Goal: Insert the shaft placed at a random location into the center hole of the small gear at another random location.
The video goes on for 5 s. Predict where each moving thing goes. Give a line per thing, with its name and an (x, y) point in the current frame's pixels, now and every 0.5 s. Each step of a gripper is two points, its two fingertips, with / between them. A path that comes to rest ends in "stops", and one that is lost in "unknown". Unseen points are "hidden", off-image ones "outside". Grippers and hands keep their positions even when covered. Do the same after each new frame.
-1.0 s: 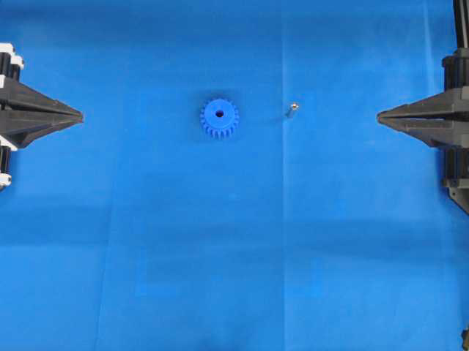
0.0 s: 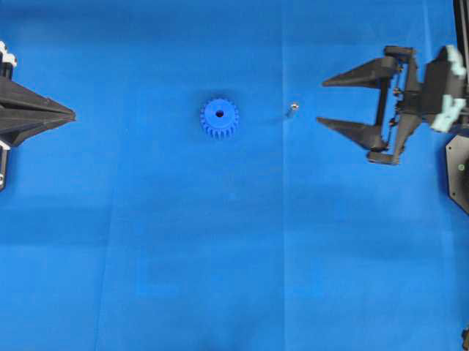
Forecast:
small metal shaft: (292, 110) (292, 110) (292, 110) (292, 110) (296, 103) (299, 99) (261, 100) (227, 101) (218, 103) (217, 110) (218, 113)
robot's right gripper: (319, 124)/(326, 80) (289, 123)/(299, 87) (287, 121)/(297, 92) (292, 109)/(293, 105) (294, 104)/(296, 100) (300, 98)/(301, 94) (259, 98)/(261, 94) (215, 103)/(217, 98) (214, 105)/(215, 101) (212, 112)/(213, 108) (213, 115)/(214, 111)

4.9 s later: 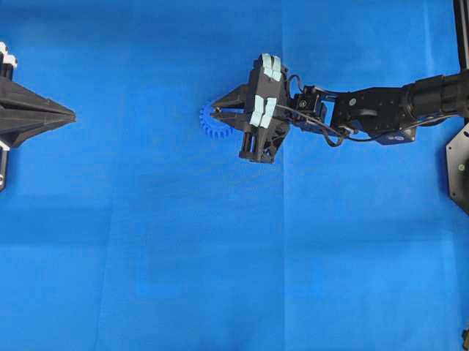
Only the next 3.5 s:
robot's right gripper: (213, 114)/(214, 110) (213, 117)/(214, 112) (213, 117)/(214, 112) (208, 135)/(218, 95) (206, 125)/(216, 83) (209, 119)/(219, 76) (249, 126)/(259, 82) (297, 131)/(305, 86)

